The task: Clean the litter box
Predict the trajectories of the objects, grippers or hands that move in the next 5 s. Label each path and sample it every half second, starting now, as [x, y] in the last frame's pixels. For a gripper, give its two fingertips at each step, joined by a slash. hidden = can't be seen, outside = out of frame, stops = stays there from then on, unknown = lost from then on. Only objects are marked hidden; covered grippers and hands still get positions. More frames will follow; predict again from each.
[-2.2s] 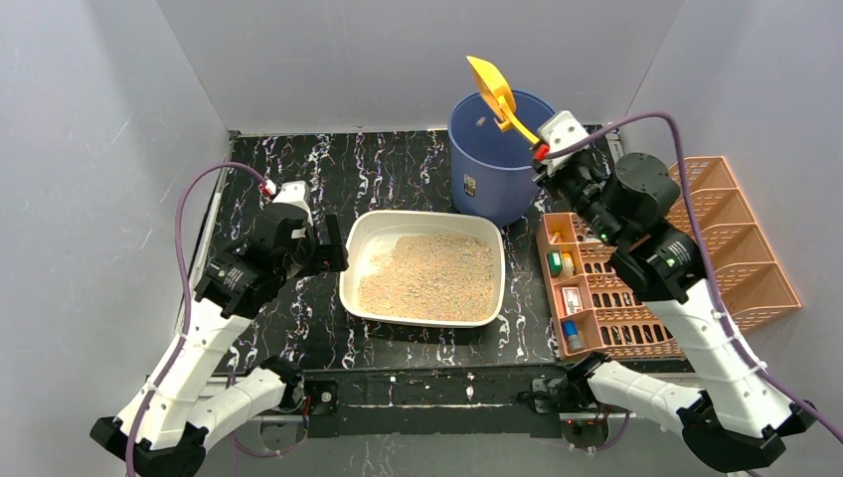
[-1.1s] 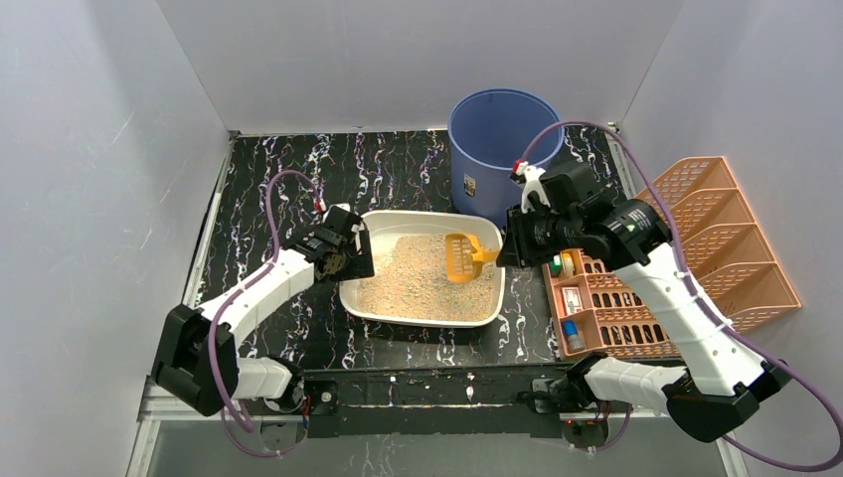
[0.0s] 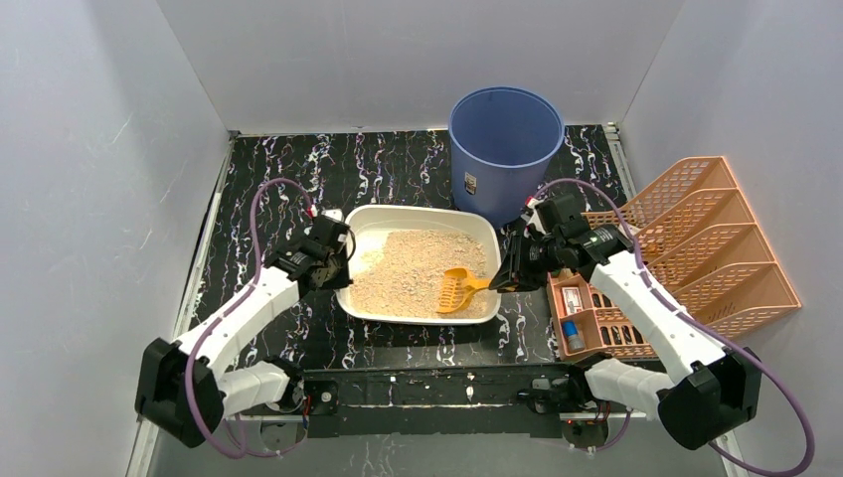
yellow slotted litter scoop: [465, 289] [439, 282] [410, 272] [392, 269] [394, 273] [413, 263] [427, 253] [428, 251] [431, 244] [433, 226] [470, 170]
robot's left gripper: [339, 280]/[342, 280] [331, 273]/[334, 273] [335, 272]/[338, 273] [338, 280]/[342, 280] [336, 285]/[340, 285] [339, 291]/[343, 291] [344, 300]/[350, 299] [336, 297]/[364, 293] [321, 270]/[362, 266] [306, 255]/[350, 252] [300, 255]/[345, 254]
robot's right gripper: [491, 287]/[496, 289] [467, 293]/[470, 297] [444, 279]/[446, 283] [424, 276]/[425, 280] [432, 283]/[433, 286] [449, 282]/[450, 284] [464, 279]/[464, 281] [470, 276]/[470, 278] [472, 271]/[472, 273] [477, 257]/[477, 259] [499, 218]/[500, 220]

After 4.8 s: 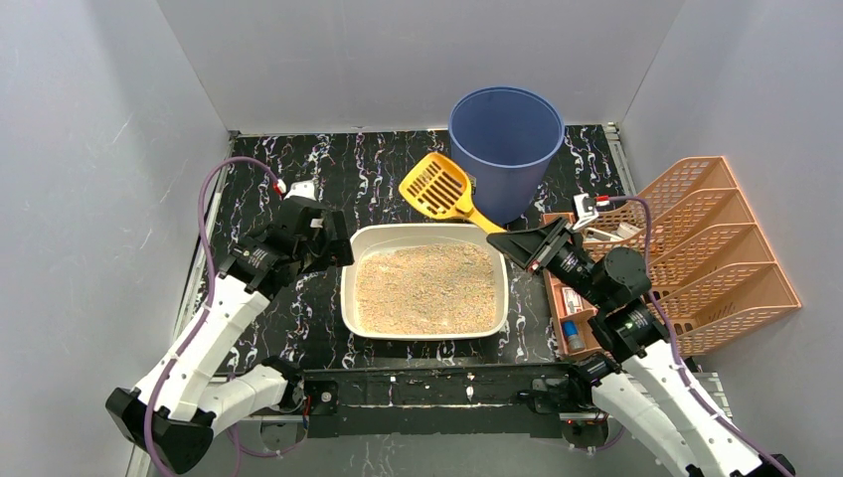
yellow slotted litter scoop: [448, 194] [514, 121] [517, 118] [519, 116] [512, 119] [492, 133] [460, 195] [440, 269] [425, 275] stops
robot's left gripper: [301, 256]/[346, 254] [298, 255]/[343, 254] [291, 257]/[337, 257] [290, 257]/[336, 258] [290, 258]/[336, 259] [289, 252]/[335, 253] [281, 236]/[329, 235] [270, 232]/[319, 229] stops
robot's right gripper: [489, 234]/[489, 235] [532, 171]/[534, 174] [533, 151]/[541, 150] [542, 152]/[548, 145] [538, 154]/[544, 147] [524, 170]/[531, 164] [501, 223]/[506, 217] [478, 291]/[482, 290] [456, 276]/[460, 278] [452, 271]/[456, 273] [455, 267]/[468, 275]

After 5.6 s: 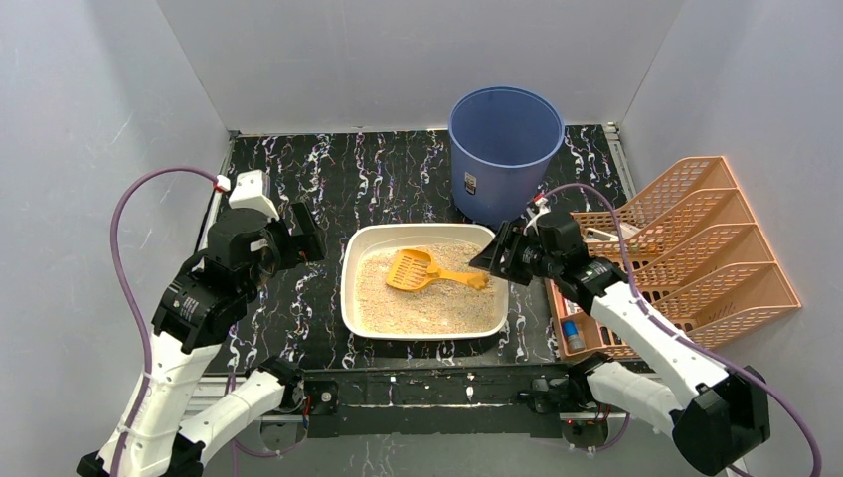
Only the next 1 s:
robot's right gripper: [471, 261]/[491, 270] [494, 235]/[528, 244] [496, 210]/[532, 218]

